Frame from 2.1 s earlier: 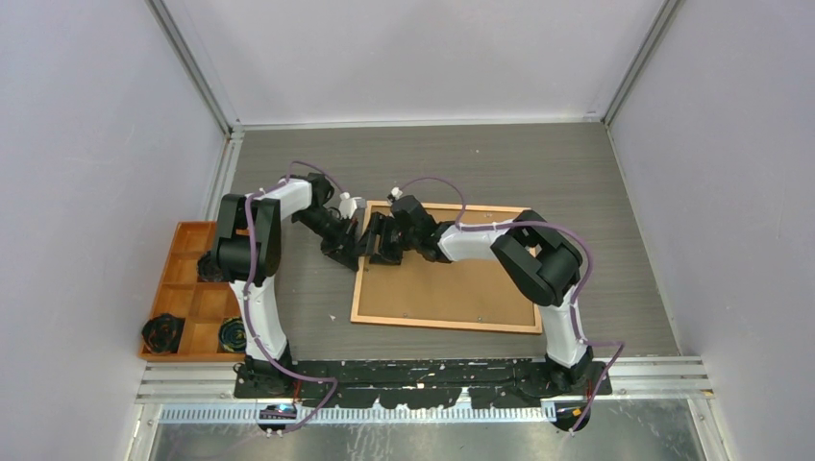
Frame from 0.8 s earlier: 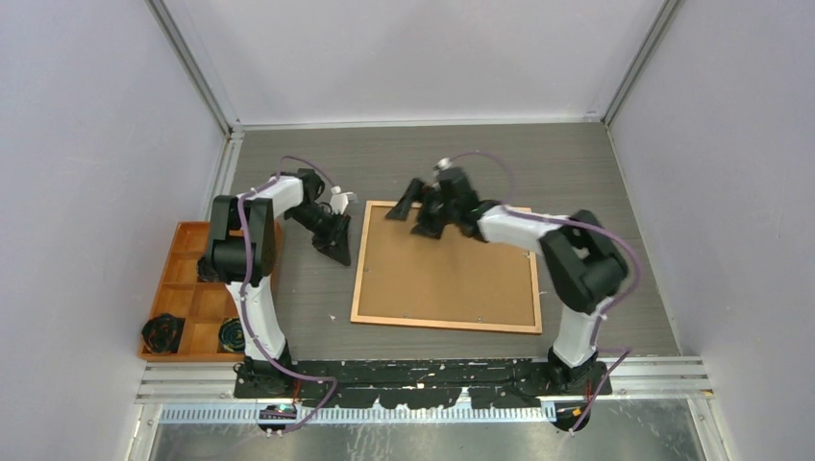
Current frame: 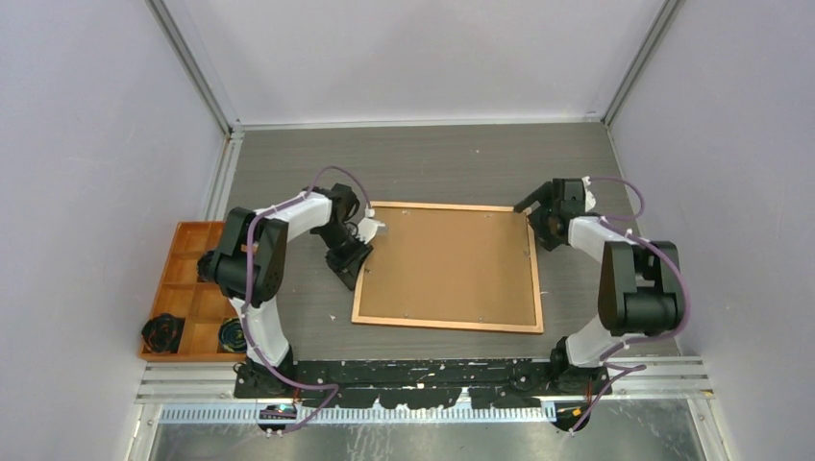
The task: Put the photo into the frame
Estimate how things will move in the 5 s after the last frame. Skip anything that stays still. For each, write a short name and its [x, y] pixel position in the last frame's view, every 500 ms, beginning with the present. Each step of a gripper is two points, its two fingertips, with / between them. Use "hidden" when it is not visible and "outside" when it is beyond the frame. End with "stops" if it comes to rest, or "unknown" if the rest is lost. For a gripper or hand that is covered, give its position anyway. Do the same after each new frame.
robot's left gripper: [351, 285]/[354, 288] [383, 322]/[388, 328] [377, 266]/[386, 284] [336, 240]/[349, 245] [350, 275]/[358, 281] [354, 291]/[358, 296] [354, 275]/[358, 276] [359, 278]/[362, 278] stops
robot's right gripper: [516, 211]/[535, 237] [457, 162]/[478, 182] [482, 158]/[505, 180] [510, 227]/[534, 253] [501, 230]/[520, 257] [512, 185]/[530, 211] [408, 214]/[429, 229] [368, 248]/[387, 261] [365, 260]/[384, 273] [361, 261]/[379, 273] [358, 261]/[375, 272]

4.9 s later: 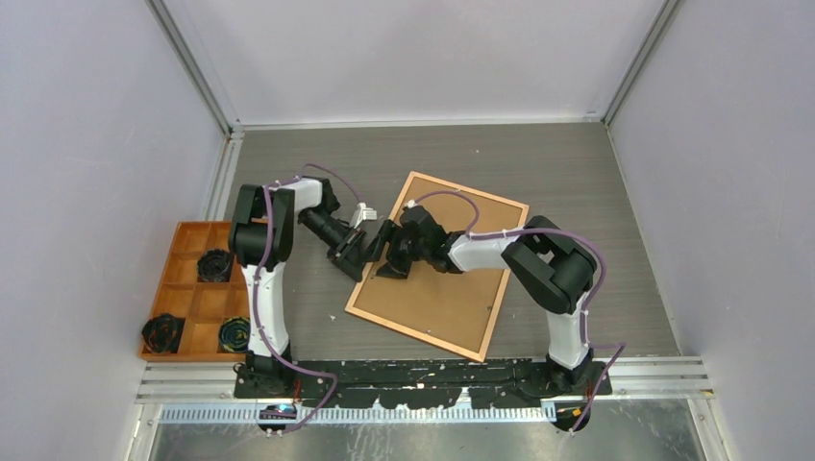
wooden picture frame: [441, 262] [441, 262] [441, 262] [441, 262] [441, 262] [441, 262] [441, 262] [443, 264] [448, 274] [449, 279] [448, 281]
robot's left gripper: [360, 280]/[363, 280] [360, 280]/[362, 280] [361, 280]/[362, 280] [361, 280]/[362, 280] [361, 280]/[362, 280] [361, 280]/[362, 280] [358, 278]/[360, 278] [365, 239]/[367, 240] [379, 266]/[381, 266] [362, 277]/[365, 278] [356, 242]/[360, 241]
robot's right gripper: [359, 261]/[376, 272] [360, 261]/[376, 273] [359, 266]/[376, 278] [359, 263]/[374, 275] [360, 262]/[374, 274] [360, 259]/[374, 271] [385, 230]/[403, 249] [509, 203]/[530, 231] [498, 209]/[517, 235] [488, 197]/[507, 221] [412, 194]/[435, 206]

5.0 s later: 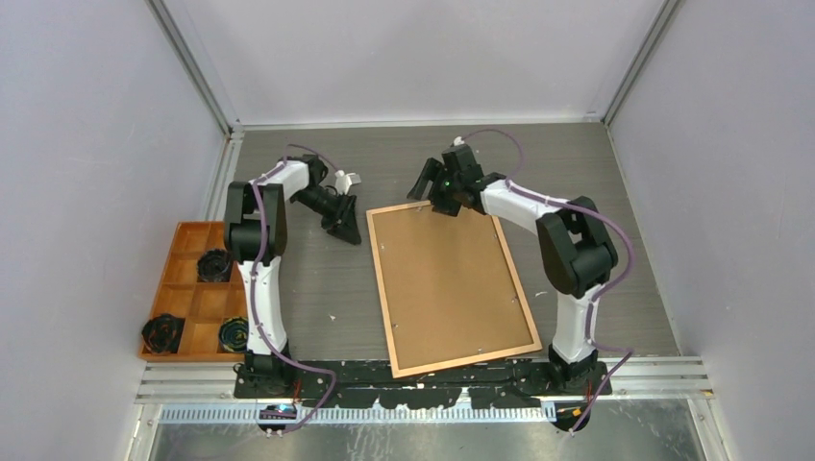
robot's left gripper: [356, 242]/[360, 241] [356, 240]/[360, 239] [356, 240]/[360, 239] [356, 239]/[362, 237] [361, 226]/[371, 224] stops
robot's right gripper: [411, 195]/[434, 207] [400, 187]/[421, 196] [397, 192]/[417, 199] [396, 193]/[416, 201] [397, 194]/[416, 200] [404, 195]/[424, 200] [420, 193]/[440, 191] [417, 195]/[433, 192] [418, 199]/[422, 198] stops

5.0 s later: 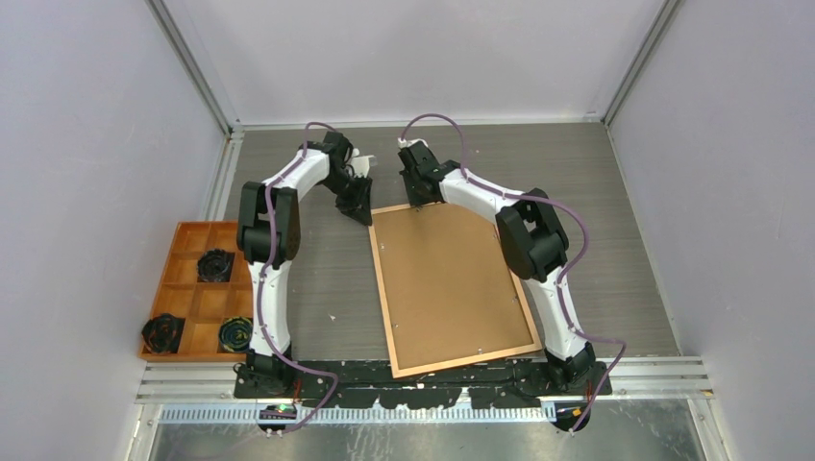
robot's right gripper: [416, 201]/[416, 201] [416, 202]/[416, 202] [417, 202]/[417, 202] [422, 208]/[422, 208] [412, 208]/[419, 207] [379, 230]/[387, 234] [382, 241]/[388, 244] [379, 246]/[385, 248] [383, 243]/[389, 245] [378, 241]/[384, 243] [376, 244]/[380, 245]

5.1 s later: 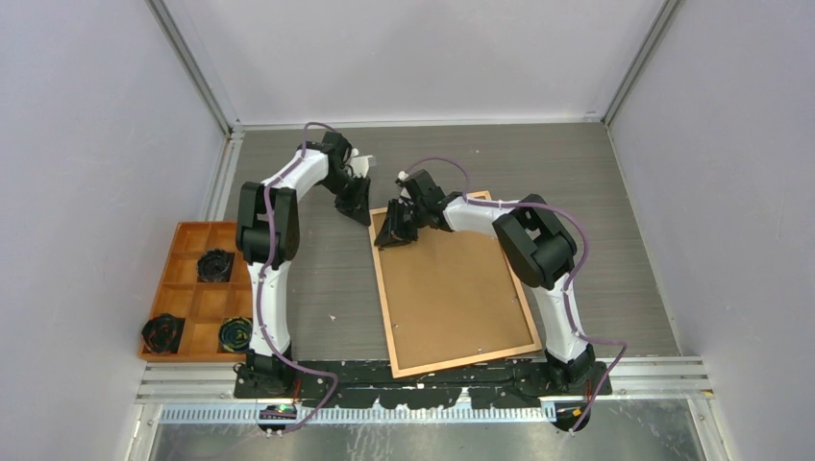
wooden picture frame: [448, 281] [448, 281] [448, 281] [447, 278] [451, 248] [451, 247] [455, 251] [468, 264] stops
robot's left gripper: [368, 224]/[370, 224] [366, 224]/[368, 224] [354, 256]/[360, 259] [366, 277]/[374, 282] [386, 284]/[399, 292] [340, 180]/[350, 183] [362, 217]/[365, 217] [366, 265]/[367, 265] [369, 248]/[373, 248] [376, 255]/[378, 254] [377, 255]/[378, 254]
robot's right gripper: [376, 244]/[380, 246] [380, 233]/[389, 236] [482, 168]/[507, 189] [450, 172]/[474, 191] [401, 154]/[424, 170] [423, 153]/[449, 168] [437, 188]/[463, 205] [408, 212]/[431, 226] [383, 232]/[403, 244] [381, 229]/[398, 240] [378, 230]/[395, 240]

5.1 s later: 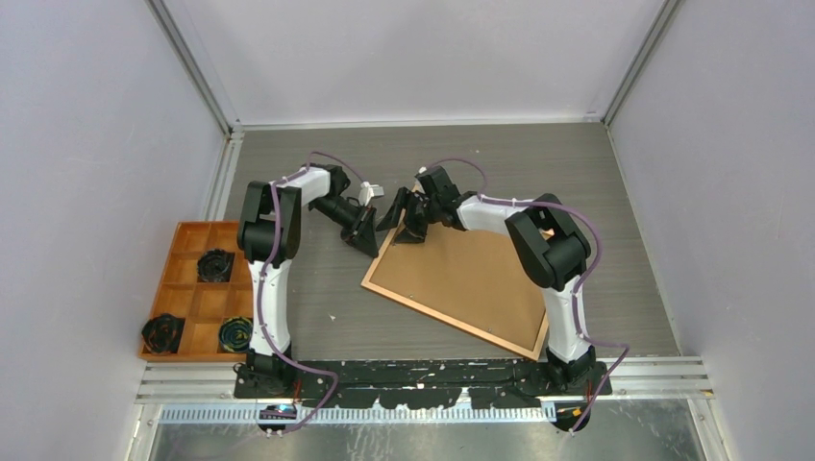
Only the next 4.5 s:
wooden picture frame: [472, 266] [472, 266] [472, 266] [472, 266] [472, 266] [471, 266] [464, 265] [459, 265] [458, 264] [456, 259]
robot's left gripper: [377, 255]/[378, 254] [376, 254]/[378, 254] [353, 237]/[366, 237] [334, 249]/[352, 255] [327, 244]/[347, 255] [324, 247]/[340, 274] [339, 231]/[342, 271] [363, 244]/[356, 278] [374, 251]/[372, 261] [372, 245]/[370, 253]
robot's right gripper: [378, 230]/[394, 241] [381, 228]/[401, 238] [405, 293]/[427, 283] [429, 312]/[446, 301] [432, 316]/[444, 307] [433, 314]/[440, 309] [414, 299]/[419, 294] [410, 298]/[414, 293] [408, 291]/[413, 287] [414, 298]/[443, 268]

